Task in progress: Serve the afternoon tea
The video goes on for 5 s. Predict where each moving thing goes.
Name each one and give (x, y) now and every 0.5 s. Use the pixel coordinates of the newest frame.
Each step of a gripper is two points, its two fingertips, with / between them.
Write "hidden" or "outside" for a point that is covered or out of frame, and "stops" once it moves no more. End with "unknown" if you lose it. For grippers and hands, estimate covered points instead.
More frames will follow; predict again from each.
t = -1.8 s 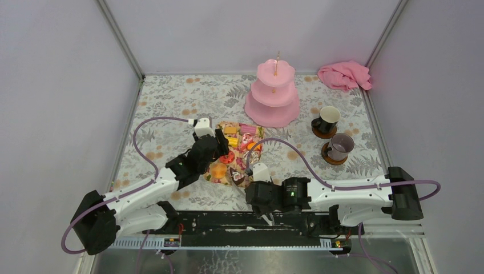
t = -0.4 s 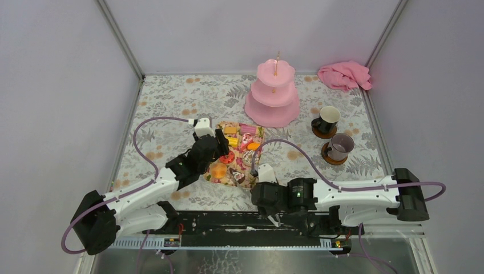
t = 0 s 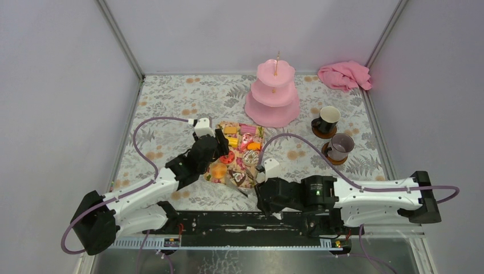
metal tongs: (259, 196) (262, 183) (283, 173) (285, 171) (281, 170) (281, 168) (281, 165) (281, 163) (279, 167) (275, 177) (270, 186)
right gripper: (258, 202)/(268, 194) (263, 193)/(272, 186) (279, 185)/(292, 181) (280, 182)/(293, 180) (275, 179)/(290, 178) (273, 176)/(289, 175) (273, 171)/(289, 172) (274, 170)/(289, 170) (274, 175)/(287, 174) (273, 184)/(282, 182) (270, 193)/(277, 189)

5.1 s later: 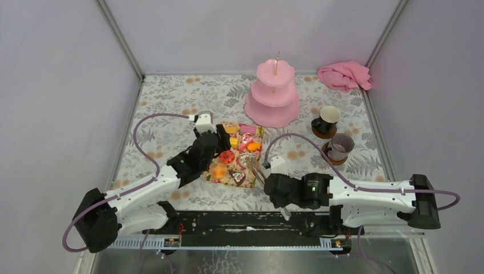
metal tongs: (268, 188) (268, 193) (267, 195) (265, 196) (265, 197) (265, 198) (267, 199) (266, 198) (264, 197) (262, 195) (261, 191)
right gripper: (269, 195)/(276, 191) (271, 200)/(277, 194) (271, 203)/(277, 197) (271, 204)/(277, 198) (271, 205)/(277, 198) (268, 206)/(275, 198) (267, 205)/(275, 198) (265, 204)/(273, 196) (262, 201)/(269, 194) (260, 198)/(267, 191) (261, 196)/(268, 188)

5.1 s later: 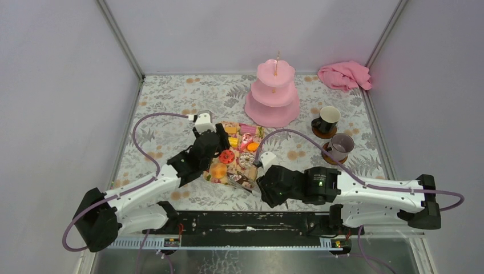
metal tongs: (261, 190) (266, 184) (272, 163) (276, 144) (281, 133) (282, 129) stops
chocolate cake slice: (236, 177) (242, 171) (253, 143) (267, 126) hidden hidden hidden hidden hidden hidden hidden
right gripper: (262, 195)/(268, 188) (268, 191)/(274, 182) (273, 171)/(280, 165) (272, 150)/(282, 147) (276, 136)/(286, 135) (277, 134)/(287, 133) (277, 133)/(287, 133) stops

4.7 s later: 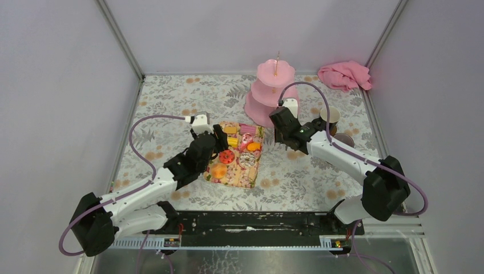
metal tongs: (284, 128) (283, 128) (284, 129) (287, 136) (281, 148) (275, 161) (273, 165) (270, 169) stops
right gripper: (278, 132)/(292, 132) (276, 132)/(290, 132) (278, 133)/(292, 132) (281, 141)/(295, 140) (279, 155)/(290, 151) (278, 169)/(285, 162) (275, 173)/(283, 166) (273, 177)/(280, 170) (271, 180)/(279, 173) stops

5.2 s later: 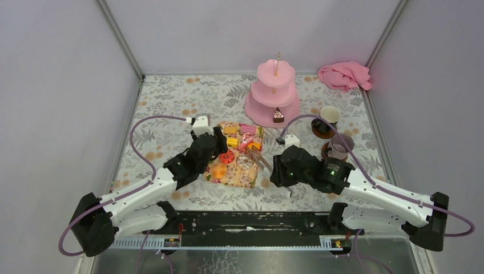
metal tongs: (269, 169) (271, 172) (271, 174) (270, 175) (269, 177) (267, 178) (266, 176) (259, 174) (252, 174) (252, 174) (257, 173)
right gripper: (273, 177)/(278, 173) (274, 179)/(279, 175) (274, 182)/(280, 175) (271, 181)/(278, 174) (268, 182)/(276, 173) (264, 181)/(272, 173) (260, 177)/(269, 170) (253, 177)/(263, 174) (247, 179)/(258, 179) (247, 179)/(258, 179) (252, 176)/(262, 173)

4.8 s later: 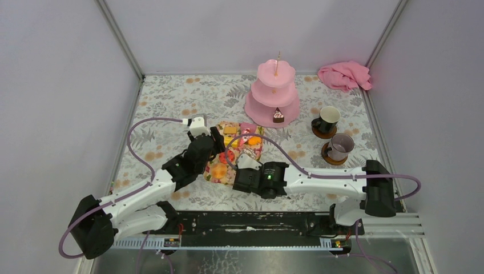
metal tongs: (256, 173) (260, 171) (262, 165) (257, 151) (252, 137) (248, 126) stops
white drizzled donut: (249, 155) (250, 154) hidden hidden (253, 114) (255, 110) (259, 108) stops
right gripper: (250, 177)/(261, 174) (256, 175)/(265, 170) (258, 170)/(268, 165) (253, 154)/(263, 152) (247, 138)/(258, 139) (243, 125)/(253, 130) (244, 121)/(253, 127) (244, 121)/(253, 126) (244, 121)/(254, 127) (243, 122)/(254, 129) (242, 124)/(253, 131)

